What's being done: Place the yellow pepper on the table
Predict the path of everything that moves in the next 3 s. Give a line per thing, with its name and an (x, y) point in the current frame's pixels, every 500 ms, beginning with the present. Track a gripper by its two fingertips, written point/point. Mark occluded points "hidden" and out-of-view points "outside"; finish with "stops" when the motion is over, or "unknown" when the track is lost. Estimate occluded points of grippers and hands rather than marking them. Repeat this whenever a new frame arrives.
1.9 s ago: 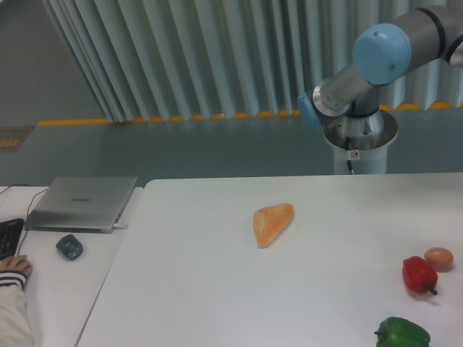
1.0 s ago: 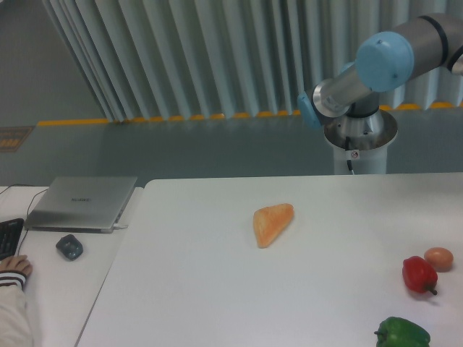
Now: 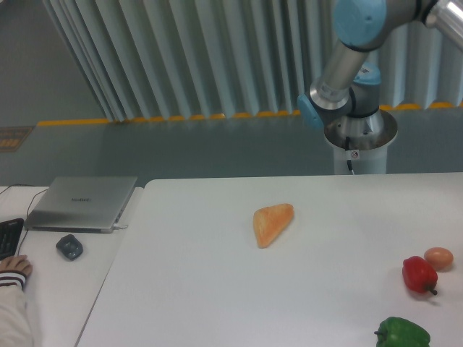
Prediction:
yellow bell pepper: hidden hidden (402, 225) (383, 239) (375, 257) (375, 262) (375, 262)
gripper: outside outside (402, 231)/(394, 222) (383, 250)/(376, 237) (379, 268)/(369, 246) (381, 275)/(368, 247) (411, 255)/(383, 235)

